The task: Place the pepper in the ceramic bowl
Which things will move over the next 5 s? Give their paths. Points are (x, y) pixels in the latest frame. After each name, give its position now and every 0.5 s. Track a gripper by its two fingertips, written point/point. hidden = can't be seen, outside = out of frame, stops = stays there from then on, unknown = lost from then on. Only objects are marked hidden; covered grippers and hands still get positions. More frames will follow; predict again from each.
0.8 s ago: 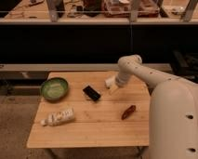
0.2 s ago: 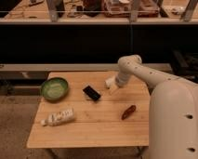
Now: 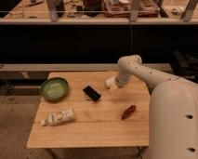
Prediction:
dark red pepper: (129, 112) (129, 112) (129, 112) (129, 112) (129, 112) (129, 112) (129, 112) (129, 112) (129, 112) (120, 115) (108, 104)
robot's right gripper: (123, 86)/(110, 94) (123, 86)/(110, 94) (123, 86)/(110, 94) (123, 86)/(110, 94) (126, 86)/(112, 93) (142, 93)/(125, 96) (142, 104)/(124, 104) (141, 109)/(123, 108) (134, 111)/(122, 110) (121, 109)/(116, 109) (112, 101)/(107, 102)

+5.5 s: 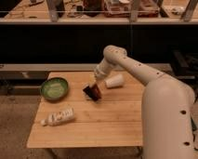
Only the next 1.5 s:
dark red pepper: (96, 91) (76, 91) (62, 90) (57, 86)
robot's right gripper: (94, 85)/(89, 87) (72, 85)/(69, 87) (58, 86)/(56, 88) (55, 79)/(49, 83)

